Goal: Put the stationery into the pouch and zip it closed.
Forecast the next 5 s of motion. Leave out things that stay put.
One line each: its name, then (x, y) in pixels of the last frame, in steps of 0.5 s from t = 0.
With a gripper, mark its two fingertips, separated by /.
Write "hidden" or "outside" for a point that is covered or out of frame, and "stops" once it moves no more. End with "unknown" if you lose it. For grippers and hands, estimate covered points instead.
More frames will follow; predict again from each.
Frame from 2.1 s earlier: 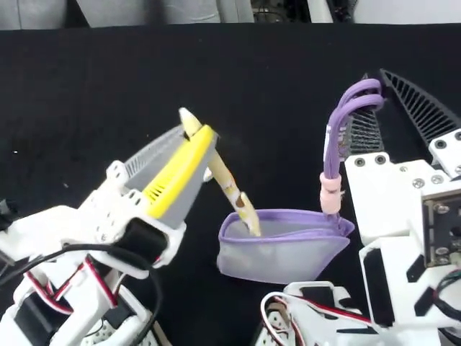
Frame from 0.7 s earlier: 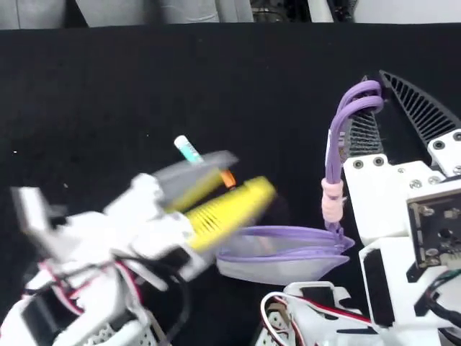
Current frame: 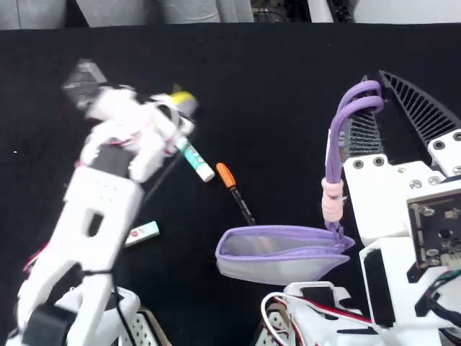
purple mesh zipper pouch: (281, 254) (281, 257) (281, 258) (281, 258) (281, 258) (281, 258) (281, 258) (282, 263) (287, 267) (287, 261) (287, 258)
cream patterned pen: (252, 254) (251, 258) (251, 261) (251, 261) (251, 261) (251, 261) (251, 261) (247, 270) (254, 276) (255, 271) hidden
orange and black marker: (240, 200) (240, 200) (240, 200) (242, 197) (246, 192) (208, 92) (177, 121) (220, 182) (235, 204) (212, 202) (273, 247)
left gripper: (160, 98)/(183, 94) (195, 144)/(216, 139) (218, 175)/(236, 169) (223, 176)/(236, 171) (225, 167)/(236, 164) (179, 68)/(192, 59) (141, 86)/(155, 81) (199, 146)/(218, 148) (216, 169)/(236, 175) (184, 165)/(205, 174) (261, 206)/(285, 230)

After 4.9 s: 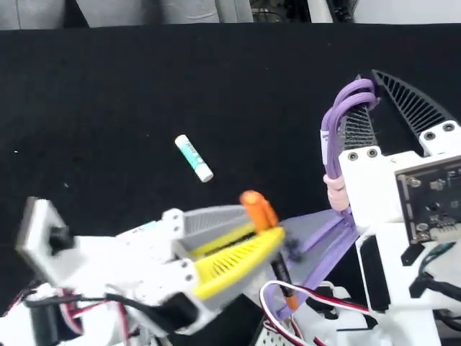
purple mesh zipper pouch: (288, 259) (285, 250) (282, 240) (284, 251) (285, 251) (283, 246) (281, 243) stops
orange and black marker: (272, 249) (277, 238) (283, 227) (270, 255) stops
teal and white glue stick: (194, 158) (194, 158) (194, 158) (194, 158) (194, 158) (194, 158) (194, 158) (194, 158) (191, 151) (181, 123) (225, 146)
left gripper: (259, 208)/(283, 231) (266, 201)/(291, 226) (272, 194)/(298, 222) (191, 144)/(225, 160) (144, 127)/(174, 120) (153, 141)/(178, 131) (171, 154)/(194, 144) (186, 157)/(206, 145) (186, 152)/(200, 144) (176, 122)/(192, 115) (218, 134)/(240, 141)
right gripper: (359, 75)/(372, 70) (359, 75)/(372, 70) (359, 75)/(372, 70) (358, 75)/(372, 70) (342, 54)/(356, 48) (339, 39)/(352, 32) (339, 32)/(352, 24) (339, 32)/(352, 24) (339, 32)/(352, 24) (339, 32)/(352, 24) (334, 32)/(347, 24)

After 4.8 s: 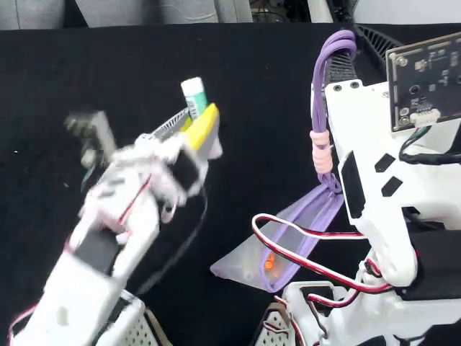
purple mesh zipper pouch: (281, 243) (281, 243) (279, 237) (276, 229) (273, 221) (273, 224) (266, 221) (240, 199) (228, 190) (230, 187) (232, 183)
cream patterned pen: (252, 262) hidden hidden hidden hidden hidden hidden hidden (228, 228) (226, 225) (223, 219)
orange and black marker: (268, 258) (268, 258) hidden hidden hidden hidden hidden hidden (230, 218) (230, 216) (230, 211)
teal and white glue stick: (202, 118) (259, 188) (271, 200) (271, 197) (272, 194) (275, 207) (271, 206) (255, 199) (251, 211) (252, 210) (253, 208)
left gripper: (194, 106)/(215, 105) (253, 176)/(276, 196) (265, 187)/(289, 210) (266, 184)/(289, 205) (266, 180)/(289, 201) (267, 186)/(292, 211) (253, 180)/(284, 210) (179, 145)/(216, 158) (123, 154)/(161, 155) (133, 206)/(166, 214) (138, 224)/(167, 242)
right gripper: (339, 32)/(352, 24) (327, 32)/(339, 24) stops

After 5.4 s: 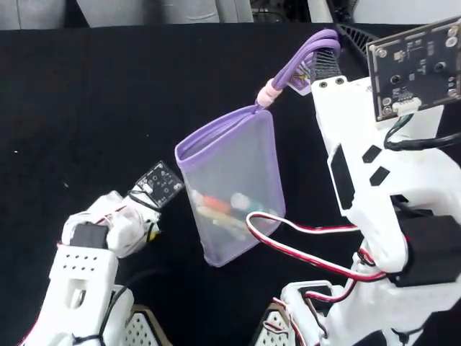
purple mesh zipper pouch: (232, 183) (236, 181) (238, 177) (238, 176) (244, 184) (247, 187) stops
cream patterned pen: (223, 219) (223, 215) (222, 209) (222, 208) (227, 217) (230, 222) stops
teal and white glue stick: (253, 208) (254, 207) (256, 205) (256, 205) (259, 210) (260, 212) stops
white eraser in sleeve: hidden hidden (130, 223) (130, 125) (137, 83) (160, 86) (193, 106) (226, 126) (240, 132) (249, 128) (255, 138)
left gripper: (138, 222)/(157, 236) (141, 228)/(153, 244) (132, 215)/(144, 224) (125, 123)/(144, 125) (133, 81)/(153, 78) (157, 83)/(177, 80) (189, 103)/(210, 104) (221, 123)/(243, 128) (235, 129)/(258, 135) (242, 125)/(264, 131) (244, 127)/(266, 135)
right gripper: (325, 32)/(337, 24) (325, 32)/(337, 24) (325, 32)/(337, 24) (325, 31)/(337, 24) (336, 40)/(349, 34) (341, 46)/(354, 40) (340, 47)/(353, 41) (340, 48)/(353, 43) (341, 55)/(355, 49) (343, 60)/(356, 54) (343, 60)/(356, 55)

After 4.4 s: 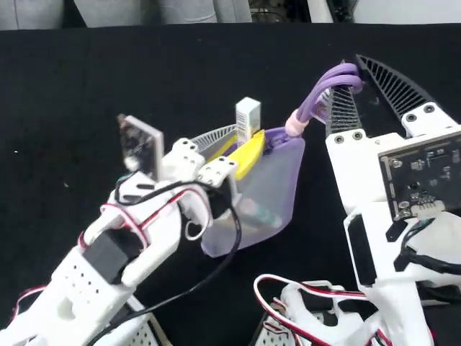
purple mesh zipper pouch: (249, 190) (249, 190) (249, 191) (249, 197) (249, 202) (222, 198) (202, 191) (207, 205) (188, 223) (172, 235) (156, 223)
cream patterned pen: (232, 223) (232, 223) (232, 224) (230, 228) (229, 232) (209, 235) (187, 213) (194, 209) hidden hidden hidden
orange and black marker: (236, 217) (236, 217) (236, 218) (234, 222) (232, 227) (217, 229) (197, 213) (200, 209) hidden hidden hidden
teal and white glue stick: (260, 213) (260, 213) (260, 214) (260, 214) (259, 215) (250, 210) (228, 217) (224, 234) hidden hidden hidden
white eraser in sleeve: (248, 125) (254, 136) hidden hidden (241, 202) (209, 202) (184, 185) (198, 180) hidden hidden hidden
left gripper: (242, 124)/(264, 130) (243, 127)/(266, 134) (231, 128)/(255, 135) (167, 129)/(195, 131) (102, 129)/(134, 126) (90, 155)/(122, 155) (106, 167)/(138, 173) (133, 188)/(162, 201) (150, 215)/(175, 233) (162, 237)/(184, 257) (128, 221)/(155, 235)
right gripper: (343, 60)/(356, 54) (343, 60)/(356, 54) (337, 60)/(350, 54) (314, 55)/(326, 48) (290, 50)/(303, 43) (254, 13)/(269, 11) (233, 0)/(250, 0) (200, 11)/(212, 3) (146, 24)/(155, 10) (102, 34)/(108, 15) (128, 16)/(136, 1)

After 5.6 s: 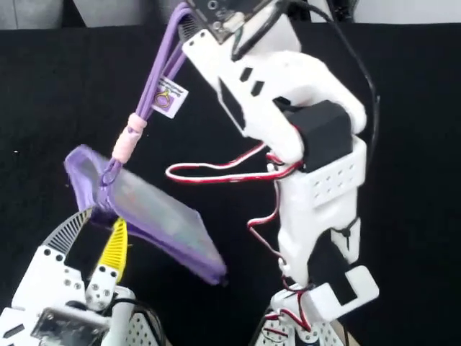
purple mesh zipper pouch: (144, 214) (165, 172) (251, 186) (241, 204) (191, 169) (147, 163) (125, 179) (146, 244) (191, 251) (180, 241) (176, 238)
cream patterned pen: (148, 205) (184, 191) (223, 204) (222, 202) (180, 195) (157, 194) (143, 196) hidden (171, 236) (164, 249) hidden
orange and black marker: (153, 213) (171, 196) (229, 193) (230, 198) (184, 189) (160, 183) (145, 184) hidden (176, 244) hidden hidden
teal and white glue stick: (176, 228) (153, 205) (225, 173) (234, 189) hidden hidden hidden hidden (160, 268) (158, 267) hidden
white eraser in sleeve: (140, 195) (175, 164) (249, 198) hidden hidden hidden hidden (166, 229) (198, 223) (198, 220) (191, 222)
left gripper: (94, 207)/(122, 218) (104, 202)/(129, 212) (139, 207)/(161, 220) (140, 211)/(164, 224) (146, 214)/(169, 228) (75, 259)/(106, 273) (46, 277)/(83, 288) (55, 267)/(92, 278) (95, 227)/(121, 239) (97, 236)/(127, 249) (143, 251)/(164, 273)
right gripper: (180, 10)/(189, 0) (256, 17)/(265, 6) (264, 48)/(274, 39) (225, 32)/(236, 22) (117, 26)/(131, 9) (93, 73)/(101, 52) (113, 120)/(117, 95) (180, 144)/(185, 118) (160, 107)/(164, 86) (138, 82)/(143, 62) (124, 78)/(128, 60)

